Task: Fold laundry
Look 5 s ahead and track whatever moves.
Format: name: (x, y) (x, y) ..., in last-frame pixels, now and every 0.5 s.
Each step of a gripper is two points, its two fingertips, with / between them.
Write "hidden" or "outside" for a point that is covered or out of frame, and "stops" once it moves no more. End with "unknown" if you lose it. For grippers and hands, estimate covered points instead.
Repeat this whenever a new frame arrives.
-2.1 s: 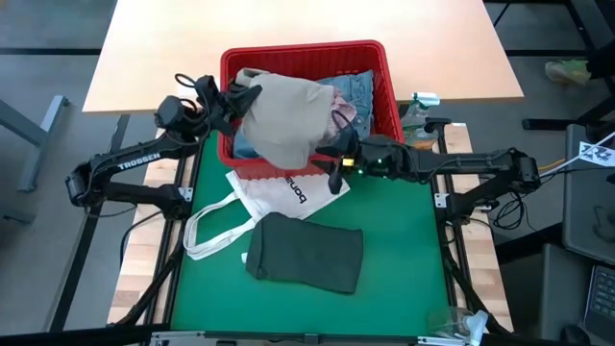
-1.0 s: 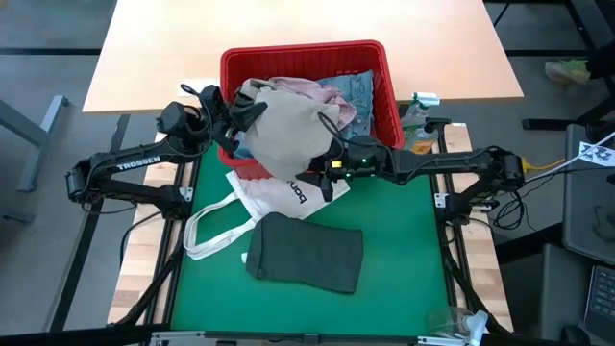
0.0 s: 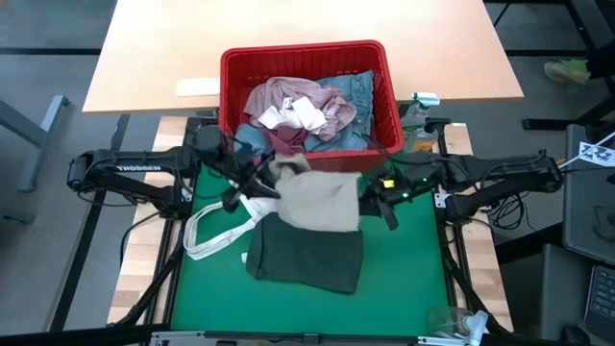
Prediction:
beige shorts: (317, 197) (332, 224) (343, 230) (347, 233) (345, 234) (344, 235) (339, 236) (331, 235) (327, 245) (329, 254) (331, 259)
folded dark green garment: (306, 253) (307, 256) (321, 259) (327, 260) stops
robot's left gripper: (284, 193)/(280, 198) (298, 218)/(291, 228) (302, 233)/(295, 245) (307, 225)/(303, 237) (294, 236)/(289, 248) (286, 241)/(280, 253) (295, 244)/(292, 252) (277, 234)/(277, 235) (258, 262)/(258, 262) (270, 274)/(269, 279) (274, 283)/(268, 296)
robot's right gripper: (347, 214)/(347, 214) (385, 256)/(385, 256) (420, 248)/(421, 247) (419, 240)/(420, 238) (417, 240)/(418, 238) (415, 241)/(416, 240) (405, 237)/(406, 236) (386, 247)/(385, 246) (404, 243)/(403, 242) (412, 250)/(412, 249) (412, 270)/(412, 269)

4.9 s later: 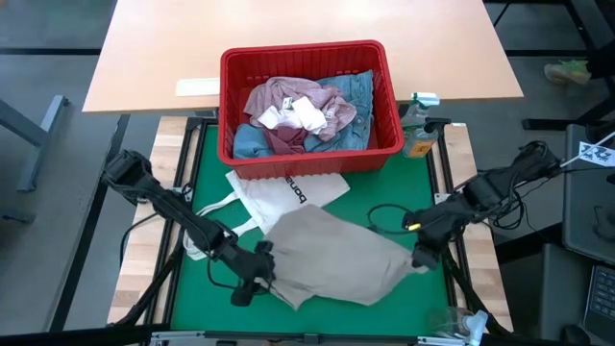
beige shorts: (332, 258) (325, 262) (320, 265) (320, 266) (320, 266) (318, 259) (315, 252) (311, 239) (300, 200) (283, 169) (284, 178)
robot's left gripper: (275, 282)/(269, 294) (285, 262)/(280, 276) (312, 212)/(311, 225) (323, 206)/(324, 218) (322, 210)/(323, 221) (319, 216)/(319, 225) (313, 213)/(313, 213) (279, 195)/(279, 195) (243, 152)/(243, 152) (207, 110)/(207, 110) (205, 114)/(205, 114)
robot's right gripper: (414, 268)/(414, 267) (393, 284)/(394, 283) (391, 305)/(391, 303) (388, 303)/(389, 301) (388, 302)/(389, 301) (388, 302)/(389, 301) (380, 292)/(381, 290) (369, 249)/(369, 247) (370, 193)/(371, 191) (357, 146)/(358, 145) (361, 161)/(361, 159)

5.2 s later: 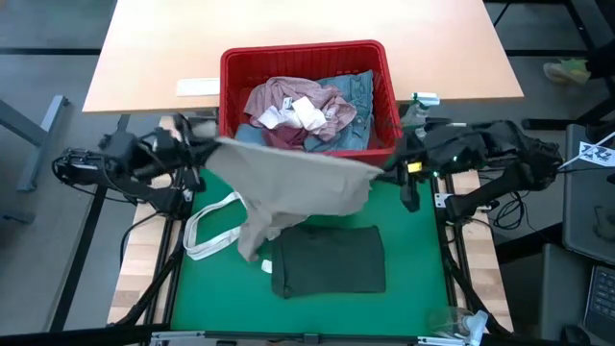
beige shorts: (286, 185) (304, 239) (325, 252) (326, 267) (325, 277) (325, 280) stops
robot's left gripper: (227, 141)/(227, 141) (262, 210)/(262, 210) (277, 271)/(276, 271) (273, 314)/(272, 316) (274, 311)/(269, 323) (289, 292)/(285, 303) (309, 242)/(308, 251) (283, 213)/(285, 221) (280, 208)/(281, 216) (271, 209)/(273, 217) (271, 214)/(272, 217)
robot's right gripper: (374, 181)/(374, 179) (399, 237)/(399, 235) (412, 288)/(412, 286) (416, 326)/(416, 324) (415, 334)/(415, 330) (422, 342)/(423, 331) (388, 293)/(388, 282) (385, 250)/(383, 240) (388, 227)/(388, 216) (386, 219)/(387, 210) (382, 222)/(385, 215)

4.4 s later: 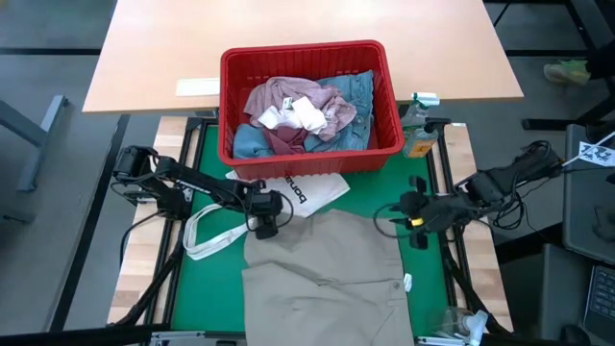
beige shorts: (325, 283) (325, 283) (325, 283) (325, 283) (325, 283) (324, 279) (323, 272) (324, 264) stops
robot's left gripper: (272, 209)/(274, 217) (271, 214)/(272, 217) (272, 216)/(272, 216) (272, 216)/(272, 216) (272, 215)/(272, 216) (270, 210)/(270, 210) (257, 184)/(257, 184) (255, 182)/(255, 182) (256, 184)/(256, 184) (255, 182)/(256, 190) (259, 208)/(260, 218)
robot's right gripper: (389, 220)/(389, 211) (384, 222)/(386, 215) (379, 222)/(382, 215) (384, 222)/(387, 216) (383, 229)/(384, 224) (378, 222)/(378, 220) (385, 193)/(385, 193) (389, 188)/(389, 188) (388, 190)/(389, 189) (388, 192)/(389, 187) (393, 202)/(396, 193)

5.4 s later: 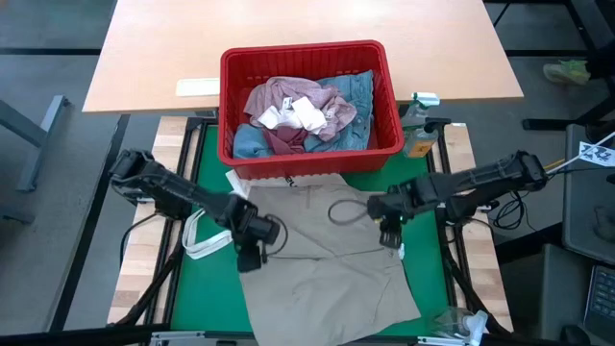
robot's left gripper: (252, 248)/(253, 257) (267, 312)/(263, 322) (258, 341)/outside (261, 341)/outside (267, 341)/outside (271, 342)/outside (270, 340)/(265, 344) (265, 344)/(265, 344) stops
robot's right gripper: (382, 231)/(383, 222) (375, 280)/(373, 269) (374, 291)/(373, 280) (373, 291)/(372, 281) (372, 292)/(372, 281) (371, 293)/(370, 282) (371, 293)/(370, 282) (374, 305)/(373, 294) (383, 319)/(381, 307) (390, 327)/(388, 316) (392, 328)/(390, 316)

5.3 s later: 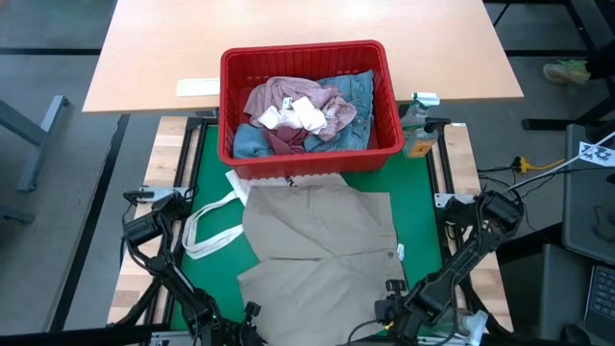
beige shorts: (325, 262) (325, 262) (325, 264) (323, 263) (318, 256) (313, 239) (317, 232) (317, 227) stops
robot's left gripper: (265, 344)/(265, 344) (265, 344)/(265, 344) outside outside (255, 288)/(255, 288) (251, 225)/(251, 225) (250, 189)/(250, 189) (249, 182)/(250, 183) (249, 181)/(250, 182) (249, 180)/(250, 181) (245, 173)/(252, 179)
robot's right gripper: (391, 325)/(389, 314) (390, 325)/(389, 314) (391, 321)/(391, 320) (391, 324)/(391, 324) (378, 271)/(378, 271) (376, 223)/(377, 222) (372, 194)/(372, 193) (372, 189)/(373, 188) (372, 189)/(373, 188) (372, 189)/(373, 188) (368, 183)/(373, 175)

